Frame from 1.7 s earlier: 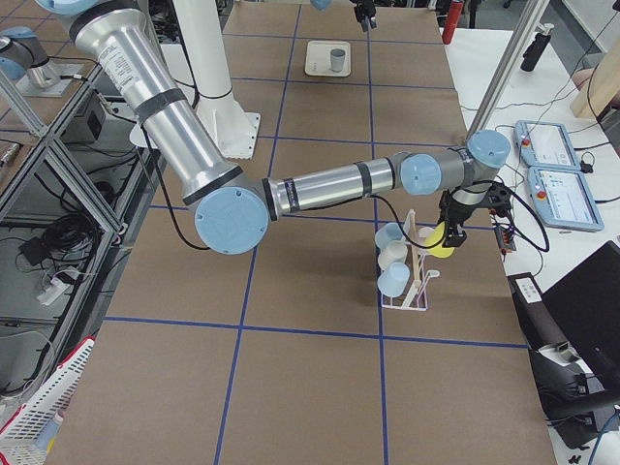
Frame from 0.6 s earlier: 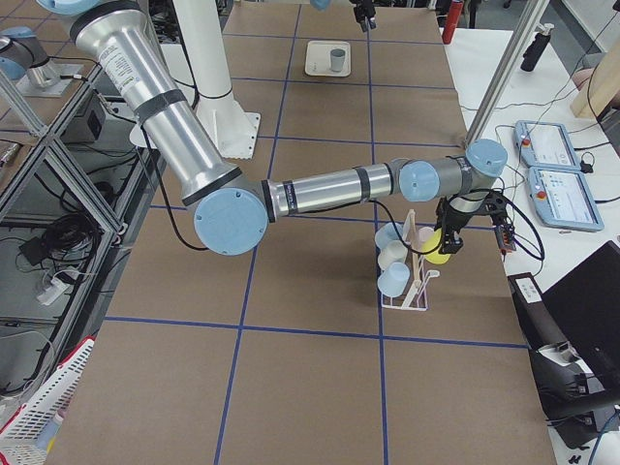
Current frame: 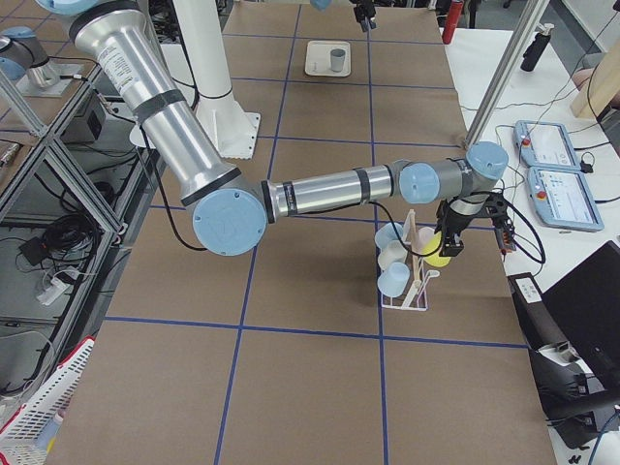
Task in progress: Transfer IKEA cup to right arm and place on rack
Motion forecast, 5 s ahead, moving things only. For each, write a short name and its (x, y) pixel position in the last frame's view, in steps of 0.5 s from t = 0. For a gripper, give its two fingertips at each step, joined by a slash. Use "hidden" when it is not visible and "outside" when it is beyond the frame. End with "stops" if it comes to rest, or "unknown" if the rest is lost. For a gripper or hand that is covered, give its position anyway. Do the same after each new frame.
robot's left gripper: (364, 31)/(372, 28) (365, 31)/(372, 28) (365, 31)/(372, 28) (364, 29)/(371, 26) (364, 29)/(371, 26) (366, 18)/(371, 20) (354, 13)/(357, 20) (340, 31)/(341, 39) (334, 41)/(335, 49) (336, 45)/(337, 52) (334, 52)/(335, 56)
robot's right gripper: (437, 235)/(441, 255) (435, 237)/(439, 257) (432, 235)/(436, 255) (430, 234)/(435, 254) (433, 228)/(440, 255) (435, 213)/(443, 240) (428, 208)/(436, 235) (426, 206)/(434, 232) (422, 204)/(431, 230) stops

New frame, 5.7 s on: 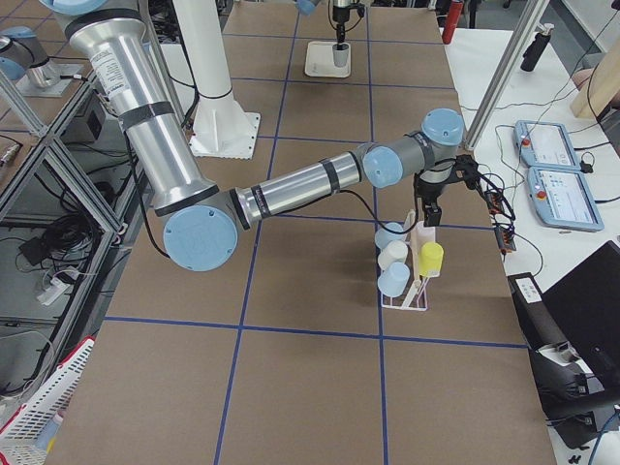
grey cup: (341, 55) (348, 52) (356, 48) (352, 45) (349, 37) (353, 25) (353, 22) (350, 21) (346, 19) (343, 19) (340, 19)
robot's left gripper: (338, 50)/(338, 50) (350, 37)/(351, 37) (354, 43)/(354, 42) (341, 47)/(342, 47) (341, 39)/(341, 39) (345, 28)/(345, 28) (342, 26)/(343, 25) (337, 24)/(338, 23) (334, 22)/(335, 22) (332, 20)/(333, 20) (328, 21)/(329, 21)
robot's right gripper: (419, 197)/(427, 224) (406, 168)/(413, 193) (389, 126)/(391, 152) (369, 85)/(370, 111) (351, 55)/(351, 83) (342, 31)/(341, 59) (344, 21)/(342, 48) (341, 18)/(340, 46) (340, 13)/(340, 41) stops

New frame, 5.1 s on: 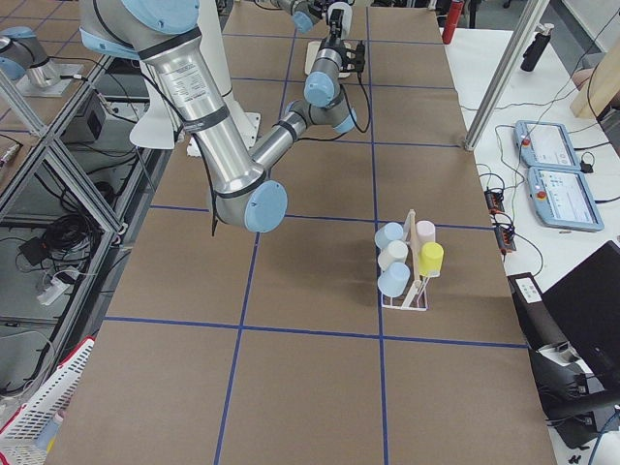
grey cup: (339, 18) (338, 18) (338, 19) (341, 27) (355, 57) (369, 88) (389, 123) (416, 164) (444, 206) (446, 228) (446, 248)
robot's left gripper: (328, 21)/(329, 21) (328, 21)/(329, 21) (320, 23)/(335, 19) (318, 21)/(344, 11) (332, 25)/(352, 11) (351, 22)/(366, 8) (365, 15)/(375, 6) (373, 12)/(382, 8) (375, 12)/(382, 12) (373, 10)/(378, 14) (371, 9)/(376, 14)
robot's right gripper: (341, 11)/(340, 37) (340, 15)/(340, 35) (340, 15)/(340, 35) (339, 19)/(340, 38) (350, 43)/(351, 63) (372, 82)/(373, 101) (404, 103)/(407, 125) (436, 143)/(441, 163) (447, 189)/(454, 210) (440, 236)/(449, 256) (454, 247)/(464, 267)

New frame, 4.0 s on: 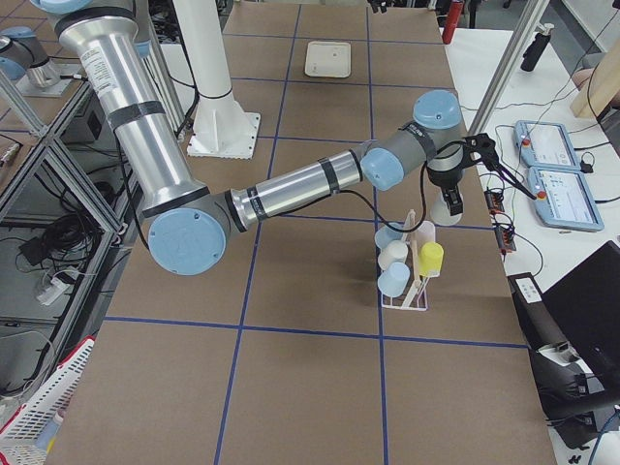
grey cup: (446, 208) (446, 229) (446, 249) (446, 266) (445, 268) (442, 271) (438, 276) (434, 280) stops
robot's left gripper: (375, 12)/(382, 12) (373, 10)/(378, 14) (371, 9)/(376, 14) (371, 8)/(376, 13) (371, 8)/(376, 13) (371, 8)/(376, 13) (371, 8)/(376, 13) (371, 8)/(376, 13) (369, 7)/(373, 13) (362, 1)/(362, 9) outside
robot's right gripper: (446, 193)/(454, 213) (440, 238)/(449, 259) (454, 247)/(464, 268) (449, 250)/(459, 270) (447, 251)/(457, 271) (446, 255)/(455, 275) (442, 256)/(452, 276) (440, 254)/(452, 278) (441, 246)/(454, 272) (424, 249)/(437, 277) (385, 256)/(395, 287)

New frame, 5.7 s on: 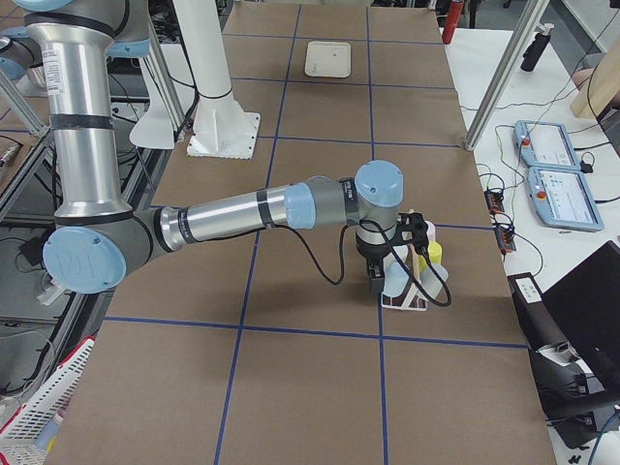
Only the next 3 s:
robot's right gripper: (370, 255)/(375, 288) (360, 250)/(363, 282) (361, 252)/(364, 284) (361, 250)/(363, 282) (361, 250)/(364, 282) (358, 254)/(361, 286) (349, 259)/(350, 291)

